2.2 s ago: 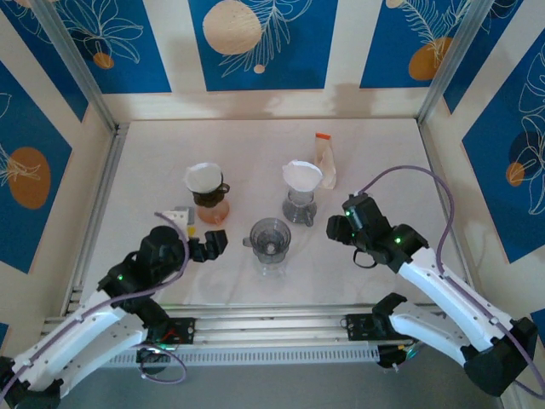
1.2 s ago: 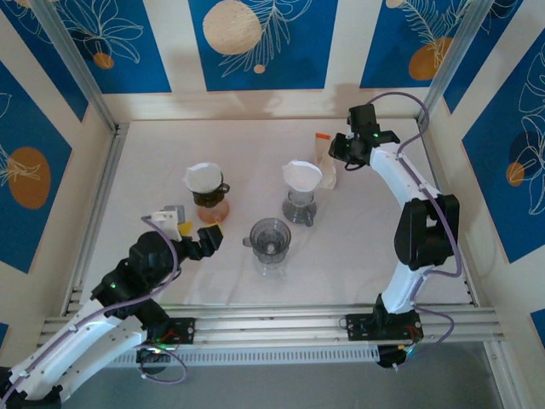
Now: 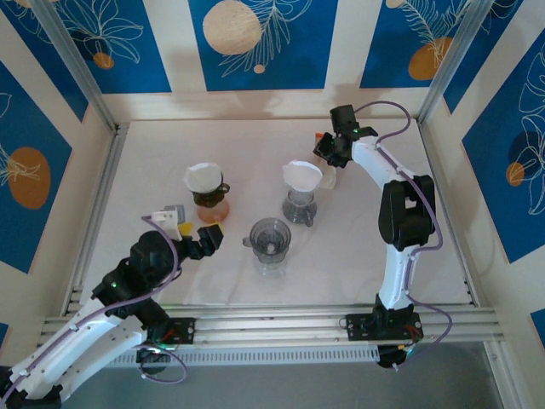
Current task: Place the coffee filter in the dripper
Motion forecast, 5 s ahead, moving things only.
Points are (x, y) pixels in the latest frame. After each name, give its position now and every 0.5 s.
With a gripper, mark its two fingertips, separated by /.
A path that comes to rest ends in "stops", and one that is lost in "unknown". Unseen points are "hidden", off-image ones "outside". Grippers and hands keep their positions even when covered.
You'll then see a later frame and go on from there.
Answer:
white paper coffee filter: (326, 157) (326, 157) (328, 153) (331, 149) (339, 151) (290, 191) (287, 230) (278, 234) (274, 234) (271, 233) (270, 233)
robot's left gripper: (193, 224)/(219, 224) (192, 224)/(219, 224) (192, 225)/(218, 224) (192, 225)/(218, 224) (190, 224)/(216, 224) (190, 224)/(216, 225) (192, 224)/(219, 226) (197, 226)/(223, 229) (201, 228)/(227, 231) (205, 227)/(230, 231) (213, 223)/(238, 227)
robot's right gripper: (319, 152)/(327, 158) (322, 155)/(325, 157) (322, 155)/(323, 155) (333, 139)/(334, 139) (339, 136)/(339, 136) (296, 192)/(296, 192) (288, 225)/(288, 225) (273, 229)/(273, 229) (264, 233)/(265, 233) (263, 229)/(277, 221) (275, 224)/(288, 217)

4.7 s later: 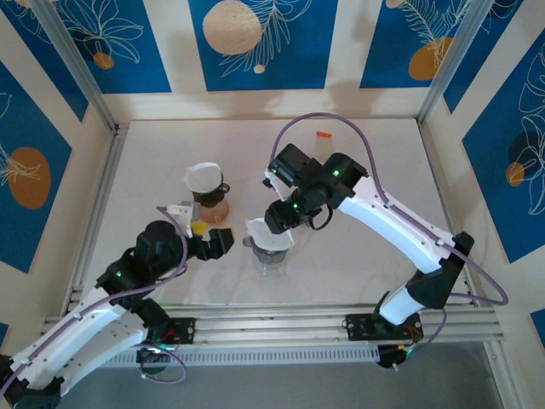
robot's left gripper: (208, 225)/(233, 229) (216, 223)/(240, 227) (223, 223)/(244, 226) (234, 225)/(251, 227) (242, 230)/(254, 231) (242, 233)/(254, 234) (242, 235)/(253, 236) (242, 235)/(254, 236) (244, 232)/(257, 232) (243, 233)/(252, 232) (242, 235)/(251, 235)
robot's right gripper: (274, 225)/(288, 217) (276, 222)/(284, 217) (280, 220)/(281, 220) (281, 226)/(282, 226) (285, 224)/(286, 224) (283, 226)/(284, 226) (279, 224)/(289, 218) (283, 223)/(283, 223) (285, 227)/(285, 227) (285, 227)/(285, 226) (279, 227)/(291, 219)

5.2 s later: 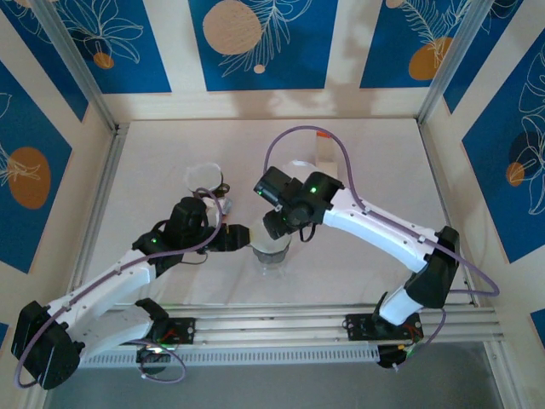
robot's right gripper: (275, 227)/(292, 218) (271, 236)/(288, 227) (271, 242)/(288, 233) (271, 244)/(288, 235) (272, 244)/(288, 235) (272, 244)/(289, 235) (272, 243)/(289, 234) (272, 243)/(289, 234) (271, 237)/(289, 228) (278, 213)/(297, 205) (288, 216)/(308, 208)

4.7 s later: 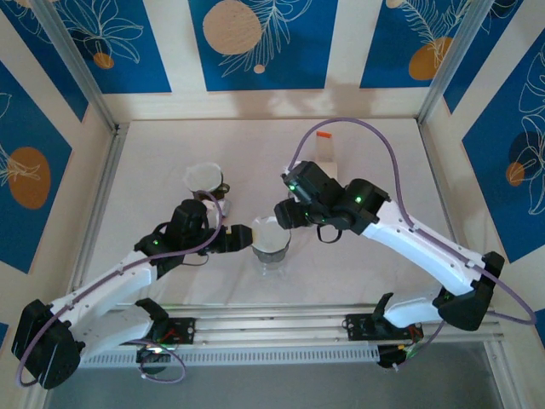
robot's left gripper: (240, 238)/(254, 236) (239, 233)/(254, 231) (223, 222)/(242, 222) (184, 224)/(210, 222) (161, 225)/(191, 217) (143, 202)/(171, 187) (128, 191)/(158, 181) (148, 192)/(176, 188) (152, 193)/(179, 190) (156, 194)/(185, 193) (157, 198)/(186, 198)
robot's right gripper: (282, 212)/(302, 204) (292, 216)/(311, 209) (305, 226)/(325, 219) (317, 236)/(337, 231) (318, 236)/(338, 233) (320, 234)/(341, 232) (324, 231)/(344, 230) (326, 231)/(346, 230) stops

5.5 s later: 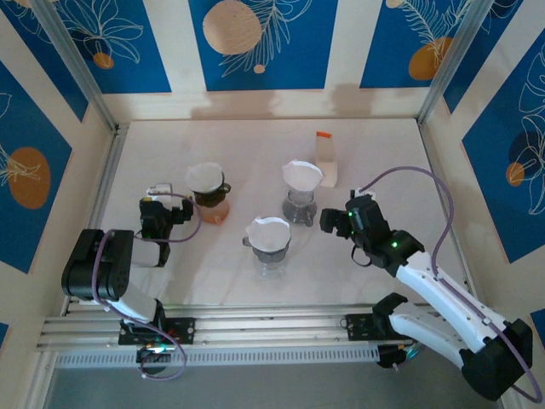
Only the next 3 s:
robot's right gripper: (328, 214)/(360, 217) (350, 184)/(381, 190) (350, 192)/(379, 195) (349, 184)/(377, 186) (350, 192)/(378, 194) stops

